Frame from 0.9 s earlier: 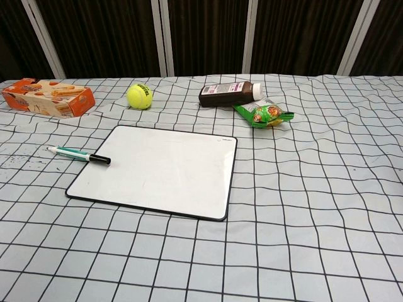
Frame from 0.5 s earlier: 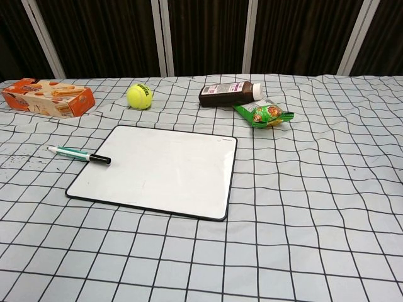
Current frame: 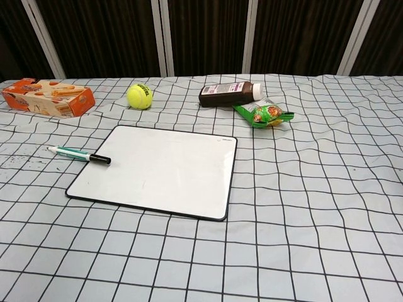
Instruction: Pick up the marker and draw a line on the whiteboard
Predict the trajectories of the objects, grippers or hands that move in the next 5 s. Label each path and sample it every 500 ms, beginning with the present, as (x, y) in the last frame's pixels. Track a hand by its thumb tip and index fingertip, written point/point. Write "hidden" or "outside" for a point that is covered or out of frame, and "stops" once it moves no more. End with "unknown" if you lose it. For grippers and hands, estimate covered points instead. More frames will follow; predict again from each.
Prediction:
green and white marker with black cap: (79, 155) (79, 155) (79, 155) (79, 155) (82, 150) (94, 123) (132, 104) (169, 103) (184, 113) (186, 119) (186, 126)
robot hand with orange thumb: outside (0, 129)/(4, 109) (51, 156)/(64, 137) (72, 159)/(81, 145) (80, 158)/(86, 145) (95, 131)/(96, 118) (136, 111)/(131, 98) (174, 109)/(166, 97) (190, 118)/(181, 107) (193, 125)/(185, 114) (191, 132)/(183, 120)

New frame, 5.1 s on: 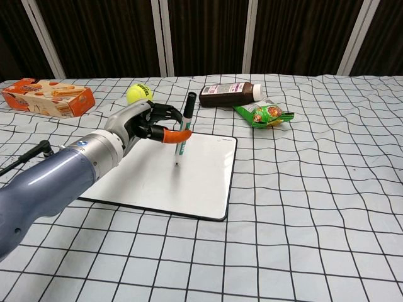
green and white marker with black cap: (185, 128) (180, 135) (173, 113) (184, 112) (189, 120) (188, 123) (178, 124) (152, 104) (113, 83) (77, 115) (69, 151)
robot hand with orange thumb: (191, 133)/(183, 121) (187, 140)/(178, 128) (180, 118)/(171, 106) (189, 118)/(182, 106) (196, 126)/(188, 114) (194, 129)/(187, 117) (184, 129)/(178, 118) (157, 109)/(151, 98) (119, 89)/(113, 76) (82, 122)/(80, 110) (63, 158)/(70, 131)

